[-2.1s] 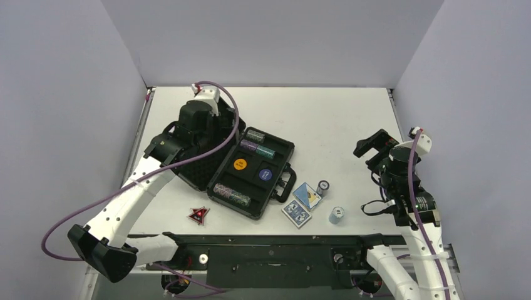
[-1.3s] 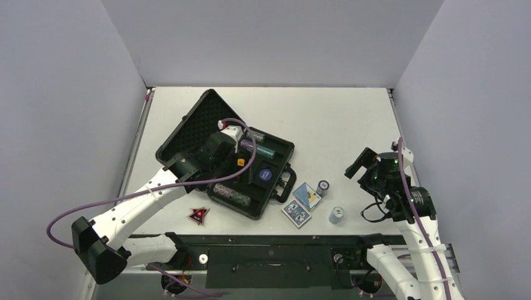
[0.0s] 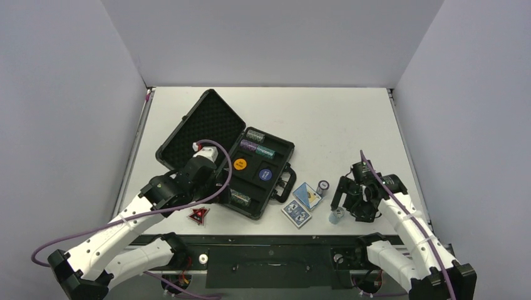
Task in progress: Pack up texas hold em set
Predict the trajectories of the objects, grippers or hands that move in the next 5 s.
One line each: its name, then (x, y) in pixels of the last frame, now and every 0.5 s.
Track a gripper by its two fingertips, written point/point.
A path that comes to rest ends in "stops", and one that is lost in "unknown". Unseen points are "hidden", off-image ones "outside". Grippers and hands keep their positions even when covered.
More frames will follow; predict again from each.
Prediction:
light blue poker chip stack: (336, 215) (336, 215) (336, 215) (336, 215) (336, 215) (336, 215) (336, 210) (336, 204) (329, 191) (311, 168) (301, 142)
robot's left gripper: (204, 194)/(229, 195) (212, 193)/(236, 197) (213, 191)/(236, 196) (211, 189)/(235, 194) (210, 187)/(234, 192) (210, 187)/(234, 192) (210, 186)/(234, 192) (210, 187)/(234, 192) (212, 187)/(235, 192) (241, 177)/(258, 184) (267, 144)/(270, 145)
robot's right gripper: (332, 209)/(352, 219) (332, 209)/(350, 217) (330, 207)/(348, 215) (330, 209)/(346, 214) (331, 210)/(344, 215) (331, 212)/(341, 216) (331, 213)/(339, 216) (332, 208)/(341, 211) (327, 189)/(336, 192) (310, 165)/(316, 169) (305, 140)/(307, 145)

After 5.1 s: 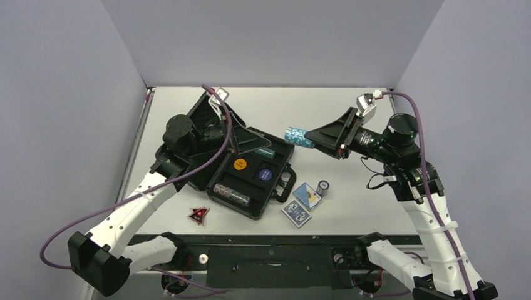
light blue poker chip stack: (300, 138) (295, 127) (293, 128) (291, 132) (292, 138) (286, 145) (283, 152) (284, 159) (285, 164) (285, 168) (285, 170)
robot's left gripper: (268, 140)/(271, 140) (281, 131)/(276, 130) (286, 127)/(280, 127) (289, 131)/(287, 130) (290, 137)/(288, 137) (284, 146)/(283, 146) (280, 151)/(280, 151) (281, 158)/(280, 157) (286, 167)/(286, 167) stops
robot's right gripper: (305, 136)/(306, 141) (302, 126)/(301, 130) (301, 127)/(300, 131) (296, 129)/(296, 134) (292, 126)/(293, 135) (290, 136)/(294, 141) (285, 151)/(290, 153) (282, 164)/(286, 164) (283, 170)/(285, 169) (284, 175)/(288, 175) (283, 178)/(287, 177)

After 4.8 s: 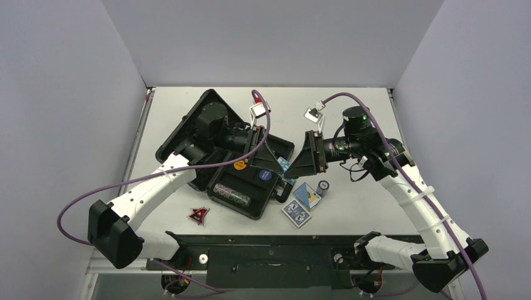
light blue poker chip stack: (285, 170) (285, 170) (285, 169) (289, 158) (292, 146) (290, 138) (281, 137) hidden (274, 143) stops
robot's left gripper: (284, 168)/(284, 168) (284, 168)/(284, 169) (283, 168)/(283, 168) (267, 154)/(270, 154) (233, 158)/(250, 161) (195, 155)/(219, 156) (173, 161)/(200, 160) (175, 164)/(202, 163) (177, 161)/(204, 161) stops
robot's right gripper: (285, 176)/(288, 176) (282, 179)/(285, 178) (282, 177)/(285, 176) (285, 174)/(289, 172) (297, 153)/(304, 149) (289, 147)/(295, 141) (281, 145)/(286, 139) (277, 144)/(282, 138) (273, 146)/(277, 140) stops

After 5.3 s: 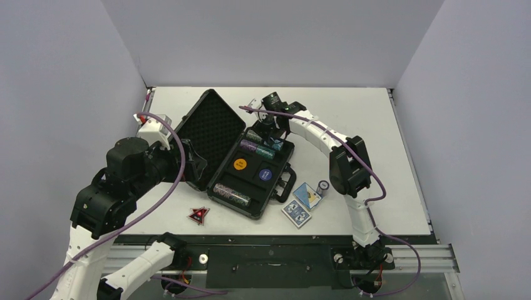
robot's left gripper: (178, 160)/(205, 161) (178, 160)/(205, 160) (175, 164)/(202, 163) (168, 183)/(195, 177) (169, 202)/(194, 192) (177, 211)/(199, 201) (182, 216)/(203, 207) (182, 220)/(203, 215) (180, 217)/(202, 212) (181, 213)/(202, 206) (178, 216)/(198, 208)
robot's right gripper: (267, 142)/(275, 132) (266, 138)/(276, 128) (271, 122)/(284, 114) (277, 130)/(292, 124) (293, 147)/(308, 145) (303, 178)/(317, 177) (286, 208)/(302, 199) (282, 215)/(297, 204) (287, 211)/(300, 203) (287, 220)/(300, 211) (288, 219)/(300, 211)

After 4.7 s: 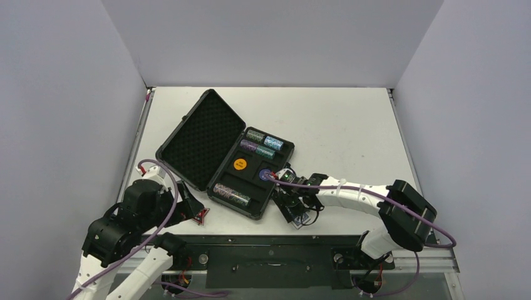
blue patterned card deck: (296, 214) (295, 214) (295, 210) (295, 207) (288, 197) (269, 183) (251, 169) (237, 161) (233, 159) (236, 162) (236, 162)
robot's left gripper: (181, 214)/(202, 206) (177, 219)/(197, 210) (176, 219)/(196, 210) (175, 218)/(196, 211) (175, 213)/(197, 207) (175, 207)/(198, 204) (173, 198)/(199, 196) (177, 179)/(203, 177) (177, 179)/(201, 177) (180, 179)/(204, 178) (181, 178)/(205, 177)
robot's right gripper: (288, 219)/(301, 211) (287, 220)/(300, 211) (286, 219)/(299, 212) (286, 217)/(299, 209) (282, 195)/(296, 187) (264, 166)/(279, 162) (238, 157)/(252, 161) (229, 153)/(242, 160) (226, 153)/(238, 160) (229, 155)/(241, 163) (230, 157)/(243, 164)

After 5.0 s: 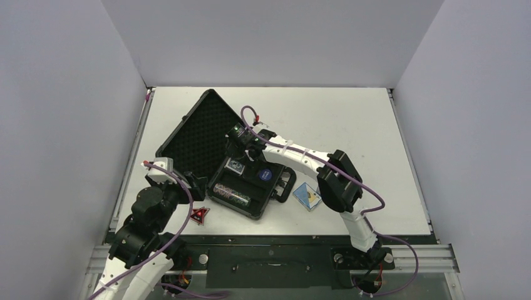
robot's left gripper: (181, 178)/(205, 177) (181, 178)/(205, 177) (181, 178)/(205, 177) (181, 178)/(205, 177) (181, 178)/(205, 177) (181, 178)/(205, 177) (183, 178)/(206, 177) (191, 177)/(215, 177) (206, 170)/(226, 167) (230, 157)/(239, 157) (246, 148)/(248, 147)
robot's right gripper: (230, 157)/(243, 164) (232, 155)/(244, 163) (234, 154)/(246, 162) (233, 157)/(245, 165) (234, 157)/(246, 166) (232, 156)/(247, 167) (241, 165)/(259, 175) (260, 141)/(284, 150) (302, 152)/(327, 161) (324, 147)/(347, 159) (328, 149)/(351, 159)

